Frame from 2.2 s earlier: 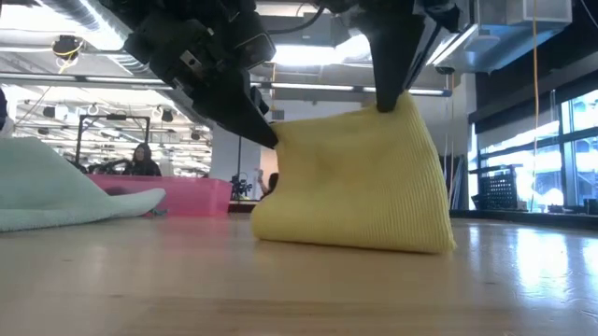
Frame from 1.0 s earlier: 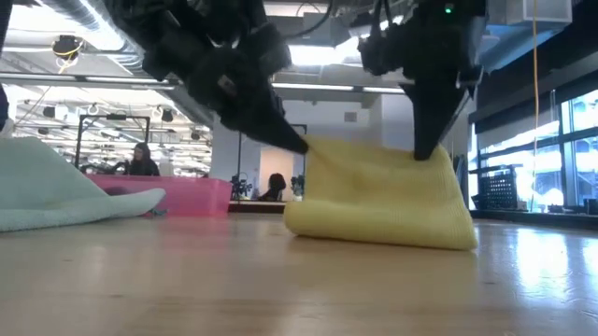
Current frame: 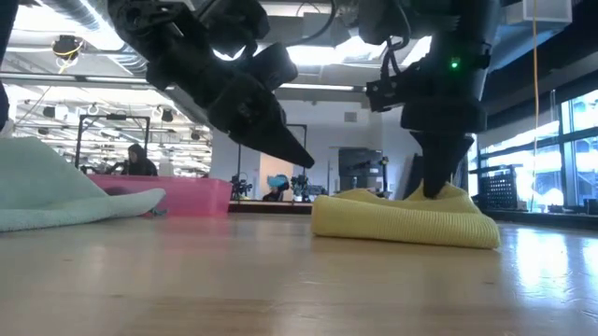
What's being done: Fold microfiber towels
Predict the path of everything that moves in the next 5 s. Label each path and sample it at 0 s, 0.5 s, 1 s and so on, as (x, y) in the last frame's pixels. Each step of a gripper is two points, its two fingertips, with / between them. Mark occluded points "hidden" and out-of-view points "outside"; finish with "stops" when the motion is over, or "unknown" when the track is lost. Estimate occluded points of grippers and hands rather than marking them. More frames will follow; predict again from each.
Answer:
yellow microfiber towel: (406, 219) (393, 204) (380, 189) (367, 175) (392, 203) (380, 198) (390, 215) stops
robot's left gripper: (311, 165)/(311, 165) (270, 186)/(270, 186) (242, 153)/(242, 153) (237, 144)/(237, 144) (234, 142)/(234, 142) (229, 141)/(229, 141) (229, 142)/(229, 142) (229, 142)/(229, 142) (227, 142)/(227, 142) (227, 142)/(227, 142) (221, 138)/(221, 138)
robot's right gripper: (430, 197)/(431, 197) (426, 191)/(426, 191) (388, 166)/(387, 165) (372, 108)/(372, 108) (394, 176)/(393, 175) (372, 149)/(372, 148) (395, 191)/(395, 191) (390, 192)/(390, 192) (401, 197)/(401, 192) (396, 146)/(400, 156) (436, 189)/(448, 206)

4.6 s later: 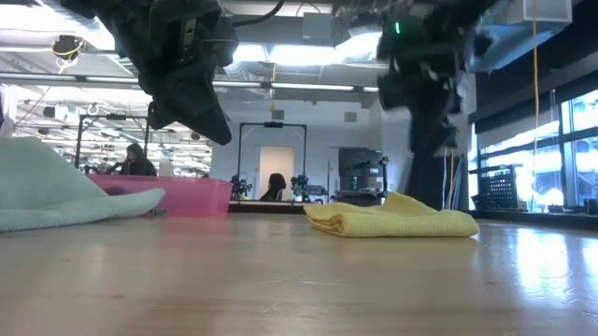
yellow microfiber towel: (391, 219) (391, 219) (391, 219) (381, 219) (367, 218) (359, 219) (345, 196) (327, 144) (339, 111) (349, 82) (349, 66)
robot's left gripper: (227, 142)/(227, 142) (215, 137)/(215, 137) (198, 133)/(198, 133) (209, 129)/(209, 129) (218, 105)/(218, 105) (228, 110)/(228, 110) (264, 92)/(264, 92) (247, 20)/(247, 20) (243, 23)/(242, 15) (287, 16)/outside (305, 0)/outside
robot's right gripper: (417, 154)/(422, 170) (441, 205)/(455, 220) (442, 227)/(459, 243) (432, 234)/(449, 251) (410, 240)/(419, 249) (398, 235)/(398, 235) (393, 192)/(393, 192) (339, 100)/(339, 100) (348, 60)/(348, 60) (363, 26)/(363, 26) (359, 8)/(359, 8)

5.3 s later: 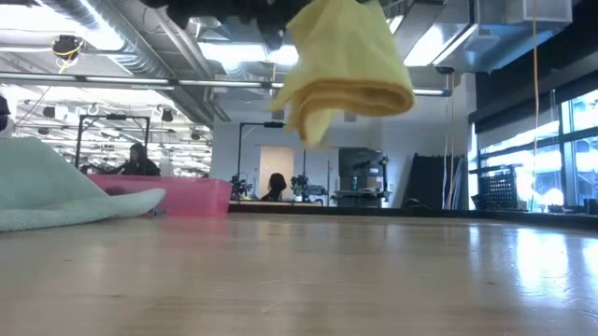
yellow microfiber towel: (345, 63) (340, 53) (341, 48) (355, 47) (372, 48) (337, 75) (289, 107) (240, 140) (207, 153) (198, 148) (191, 180)
robot's left gripper: (315, 3)/outside outside (342, 1)/outside (347, 27)/(335, 6) (360, 30)/(352, 10) (352, 14)/(352, 14) (281, 64)/(281, 64) (229, 116)/(229, 116) (199, 131)/(199, 131) (191, 127)/(191, 127) (186, 172)/(186, 172)
robot's right gripper: (353, 1)/(353, 1) outside outside outside outside outside (328, 21)/(319, 27) (323, 54)/(320, 55) (336, 63)/(333, 63) (334, 68)/(332, 68) (335, 69)/(334, 70)

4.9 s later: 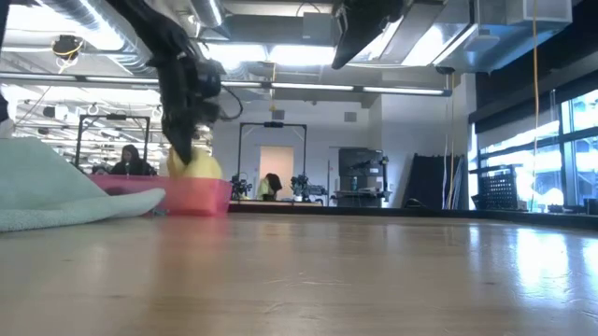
yellow microfiber towel: (192, 178) (190, 189) (189, 197) stops
robot's left gripper: (188, 164)/(188, 164) (185, 184)/(185, 184) (171, 181)/(171, 184) (167, 182)/(167, 184) (182, 167)/(183, 168) (176, 159)/(178, 160) (212, 157)/(214, 157) (194, 178)/(198, 178) (184, 181)/(189, 182) (174, 192)/(179, 193) (172, 201)/(177, 203)
robot's right gripper: (336, 69)/(334, 70) (335, 68)/(335, 70) (335, 68)/(335, 70) (332, 66)/(332, 69) (330, 65)/(330, 68) (333, 67)/(332, 69) (320, 66)/(321, 70) (321, 72)/(324, 76) stops

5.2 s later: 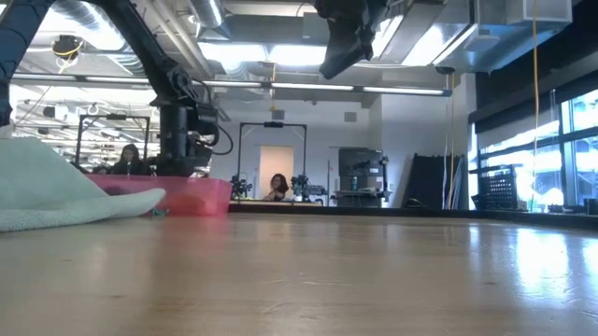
robot's left gripper: (174, 200)/(179, 201) (184, 172)/(190, 172) (191, 115)/(198, 114) (197, 104)/(205, 102) (197, 101)/(206, 99) (175, 105)/(184, 103) (155, 105)/(161, 100) (158, 110)/(160, 104) (91, 158)/(94, 155) (72, 150)/(76, 147) (66, 148)/(72, 145)
robot's right gripper: (321, 75)/(325, 80) (322, 75)/(326, 80) (334, 85)/(336, 90) (337, 82)/(337, 89) (350, 85)/(348, 92) (367, 97)/(366, 104) (354, 95)/(355, 100) (335, 84)/(338, 91) (341, 91)/(344, 99) (353, 76)/(353, 85) (395, 47)/(394, 60)

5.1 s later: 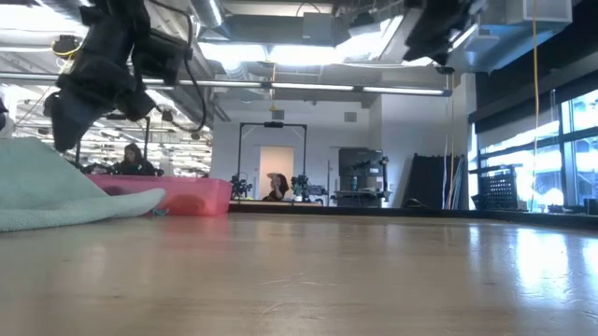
pale green microfiber towel: (49, 191) (49, 192) (49, 192) (49, 192) (49, 192) (49, 192) (49, 192) (54, 192) (68, 183) (126, 193) (178, 183)
robot's left gripper: (59, 150)/(65, 147) (59, 141)/(65, 141) (63, 163)/(68, 160) (83, 151)/(83, 151) (94, 125)/(94, 124) (94, 128)/(92, 124) (45, 137)/(50, 132) (37, 146)/(54, 143) (85, 131)/(86, 131) (195, 121)/(195, 121) (265, 72)/(265, 72)
robot's right gripper: (408, 45)/(405, 59) (439, 20)/(434, 36) (437, 26)/(433, 42) (424, 44)/(427, 56) (412, 38)/(417, 52) (411, 32)/(415, 48) (419, 27)/(417, 42) (463, 43)/(457, 59) (492, 12)/(486, 31) outside/(460, 14) (428, 15)/(421, 36)

